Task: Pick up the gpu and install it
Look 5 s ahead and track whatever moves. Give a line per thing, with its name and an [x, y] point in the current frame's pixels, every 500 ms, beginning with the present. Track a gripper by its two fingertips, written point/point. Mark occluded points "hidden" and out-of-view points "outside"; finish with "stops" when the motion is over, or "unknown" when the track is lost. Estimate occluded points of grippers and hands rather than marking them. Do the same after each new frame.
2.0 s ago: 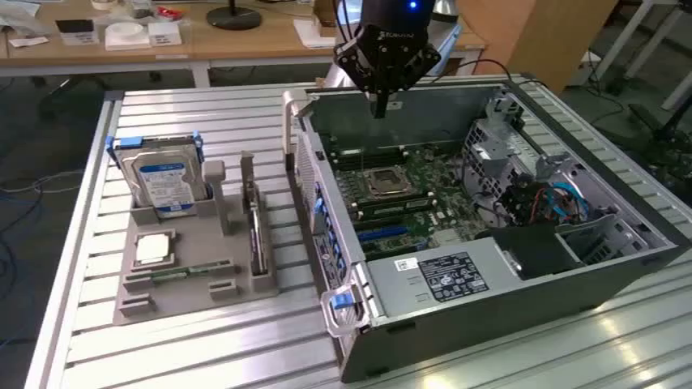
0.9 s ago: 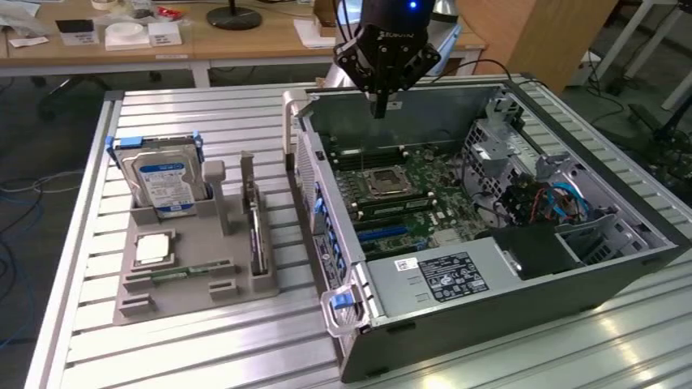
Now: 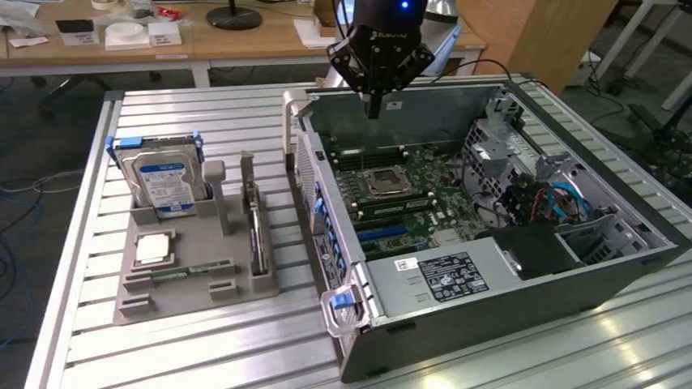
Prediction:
gripper: [369, 114]/[369, 114] [364, 114]/[364, 114] [357, 115]/[357, 115] [350, 116]/[349, 116] [343, 116]/[343, 116] [337, 117]/[337, 117] [330, 118]/[330, 118] [321, 119]/[320, 119] [309, 120]/[309, 120] [300, 121]/[299, 121] [289, 122]/[288, 122]

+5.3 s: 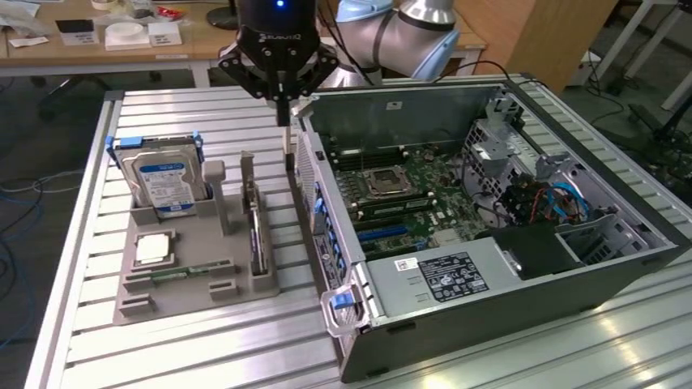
gripper: [281, 122]/[281, 122] [270, 123]/[269, 123] [260, 125]/[259, 125] [252, 125]/[252, 125] [250, 126]/[250, 126] [250, 126]/[249, 126] [250, 130]/[250, 130] [251, 134]/[250, 134] [251, 138]/[251, 138] [252, 144]/[251, 144] [251, 149]/[251, 149]

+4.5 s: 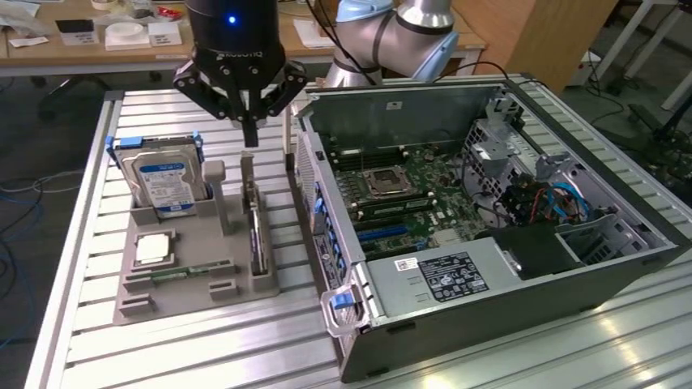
gripper: [252, 144]/[251, 144] [251, 149]/[251, 149] [250, 155]/[250, 155] [248, 158]/[248, 158] [248, 159]/[247, 159] [248, 159]/[247, 159] [248, 159]/[247, 159] [253, 159]/[242, 160] [261, 158]/[234, 160] stops

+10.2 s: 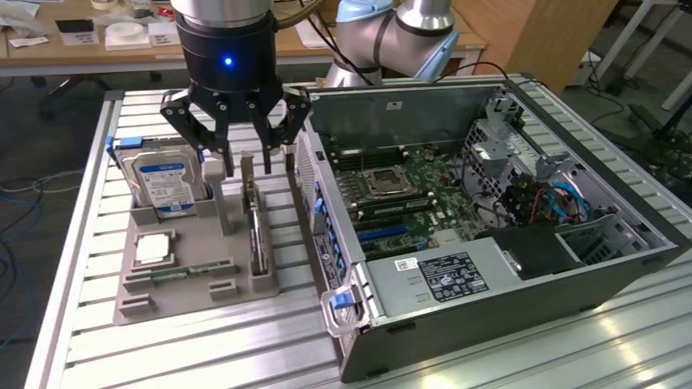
gripper: [266, 170]/[232, 172] [266, 173]/[233, 175] [266, 173]/[233, 176] [266, 173]/[233, 176] [266, 175]/[233, 177] [267, 178]/[234, 181] [267, 183]/[234, 185] [267, 186]/[235, 189] stops

